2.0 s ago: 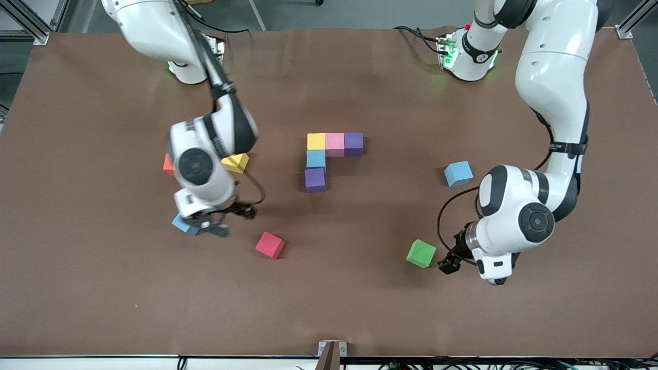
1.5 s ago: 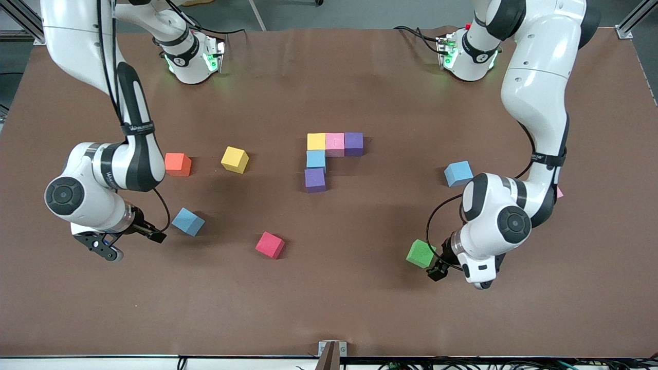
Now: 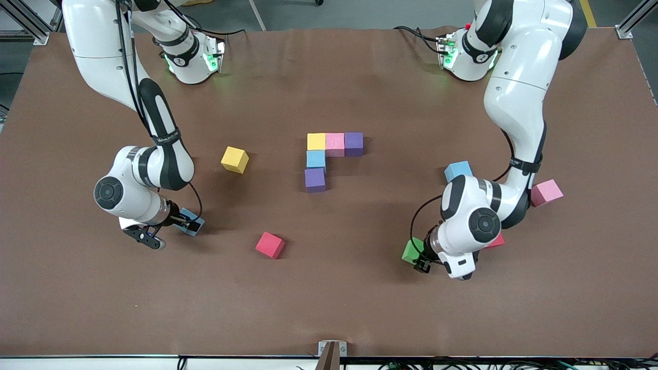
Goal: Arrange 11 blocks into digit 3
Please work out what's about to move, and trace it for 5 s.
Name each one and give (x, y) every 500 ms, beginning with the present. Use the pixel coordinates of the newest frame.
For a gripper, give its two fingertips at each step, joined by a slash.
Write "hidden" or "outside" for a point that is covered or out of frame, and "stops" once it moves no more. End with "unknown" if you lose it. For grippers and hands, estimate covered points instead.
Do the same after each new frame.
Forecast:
green block: (415, 252) (384, 210) (357, 187) (344, 180) (341, 182) (338, 181) stops
light blue block: (188, 222) (188, 222) (188, 222) (188, 222) (203, 218) (240, 212) (271, 207) (288, 208) (298, 210) (305, 208) (311, 204)
robot's left gripper: (416, 262)/(422, 247) (388, 221)/(391, 205) (353, 191)/(351, 176) (348, 187)/(346, 172) (344, 191)/(343, 176) (340, 189)/(339, 175) (339, 191)/(338, 177) (338, 193)/(337, 178) (339, 197)/(338, 173) (347, 196)/(346, 170) (387, 198)/(391, 169)
robot's right gripper: (176, 217)/(196, 227) (177, 216)/(196, 226) (176, 215)/(194, 224) (179, 216)/(192, 223) (191, 213)/(204, 217) (232, 209)/(247, 210) (262, 201)/(278, 200) (281, 204)/(296, 204) (288, 206)/(303, 206) (298, 206)/(312, 206) (303, 202)/(317, 202)

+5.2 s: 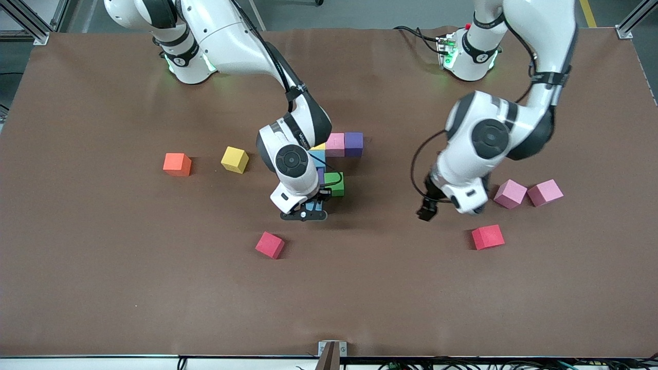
red block: (488, 237) (488, 237) (488, 237) (488, 237) (488, 237) (473, 235) (443, 231) (416, 223) (395, 208) (376, 192) (367, 183)
robot's left gripper: (420, 213)/(426, 185) (462, 234)/(477, 209) (489, 246)/(512, 230) (488, 251)/(513, 239) (481, 249)/(505, 238) (479, 247)/(495, 239) (455, 246)/(466, 234) (419, 236)/(423, 219) (389, 219)/(387, 202) (387, 198)/(382, 183) (374, 189)/(370, 174)

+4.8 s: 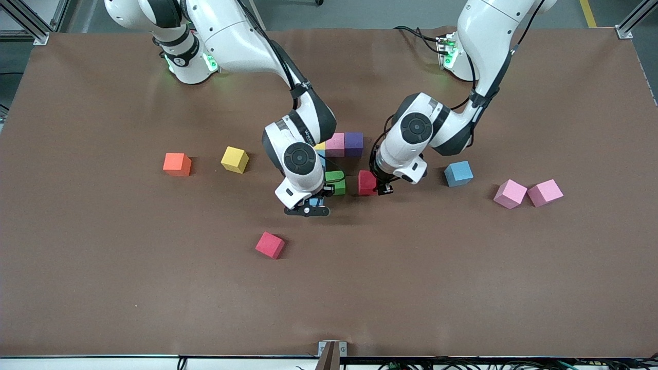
red block: (368, 183) (364, 182) (360, 183) (357, 184) stops
robot's left gripper: (376, 190)/(372, 175) (371, 189)/(367, 174) (367, 189)/(362, 174) (364, 191)/(360, 176) (363, 192)/(359, 177) (362, 192)/(357, 177) (361, 192)/(357, 177) (361, 192)/(357, 178) (360, 193)/(356, 178) (361, 196)/(355, 175) (361, 199)/(355, 175)
robot's right gripper: (306, 196)/(320, 196) (306, 196)/(320, 196) (306, 196)/(321, 196) (308, 196)/(322, 197) (308, 196)/(323, 197) (309, 196)/(323, 197) (305, 196)/(329, 195) (303, 196)/(330, 195) (303, 197)/(329, 195) (301, 196)/(328, 195) (277, 203)/(307, 204)

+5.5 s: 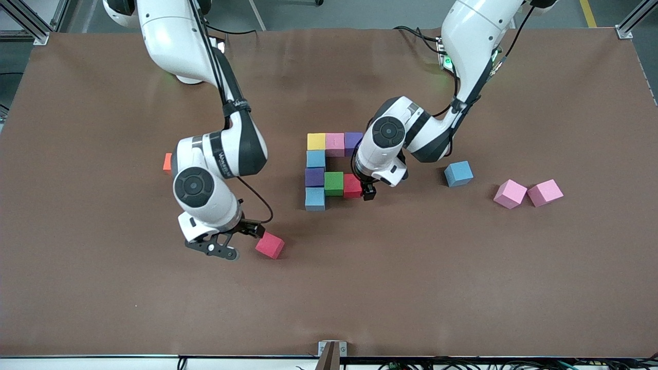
red block: (269, 245) (269, 245) (269, 245) (270, 246) (280, 244) (303, 230) (312, 222) (314, 219) stops
light blue block: (459, 174) (459, 174) hidden (459, 174) (459, 174) (459, 174) (459, 174) (459, 174) (459, 174) (457, 190) (449, 216)
robot's left gripper: (363, 194)/(357, 168) (387, 187)/(386, 158) (444, 208)/(454, 180) (462, 205)/(484, 186) (459, 193)/(486, 185) (448, 185)/(474, 179) (454, 185)/(480, 179) (453, 181)/(478, 176) (453, 180)/(473, 176) (456, 195)/(470, 190) (450, 225)/(464, 219)
robot's right gripper: (225, 227)/(255, 236) (245, 238)/(270, 250) (255, 239)/(280, 251) (262, 240)/(281, 248) (270, 241)/(283, 246) (298, 230)/(313, 230) (305, 223)/(319, 223) (308, 219)/(323, 219) stops

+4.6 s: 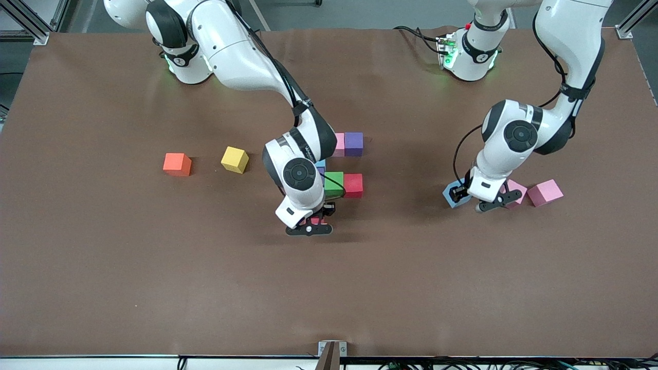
light blue block: (456, 194) (447, 221) (421, 230) (397, 222) (378, 221) (370, 221) (367, 221) (359, 220) (349, 219) (345, 218) (340, 218)
robot's left gripper: (456, 201)/(470, 196) (446, 230)/(460, 223) (422, 239)/(434, 229) (400, 231)/(409, 218) (383, 231)/(386, 215) (376, 229)/(378, 214) (375, 229)/(376, 213) (366, 229)/(367, 214) (353, 226)/(355, 211) (347, 226)/(349, 211) (343, 226)/(345, 210)
robot's right gripper: (307, 217)/(321, 216) (307, 216)/(322, 216) (308, 216)/(322, 216) (307, 216)/(322, 215) (307, 215)/(321, 214) (300, 214)/(326, 213) (298, 214)/(326, 212) (288, 212)/(318, 212) (195, 231)/(227, 231) (133, 223)/(166, 226) (106, 210)/(142, 215)

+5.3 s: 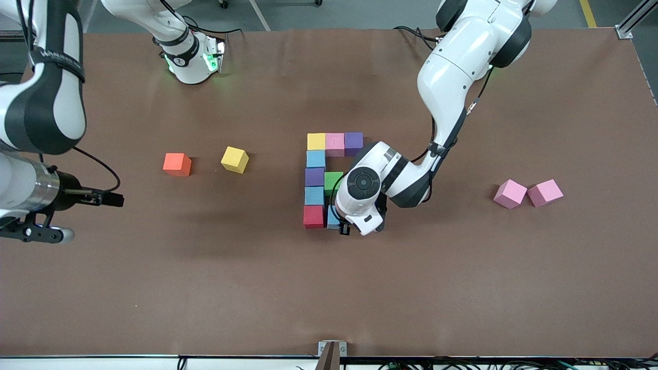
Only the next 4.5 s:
robot's left gripper: (343, 226)/(344, 210) (342, 226)/(343, 211) (340, 226)/(342, 210) (340, 226)/(341, 211) (340, 227)/(341, 212) (341, 234)/(344, 207) (339, 232)/(343, 204) (374, 230)/(385, 200) (453, 235)/(467, 208) (510, 214)/(528, 193)
robot's right gripper: (84, 198)/(121, 202) (85, 173)/(122, 176) (83, 161)/(121, 162) (76, 150)/(114, 152) (66, 150)/(104, 151) (58, 145)/(97, 146) (51, 144)/(93, 143) (43, 140)/(87, 139) (28, 131)/(75, 130) (35, 122)/(80, 121)

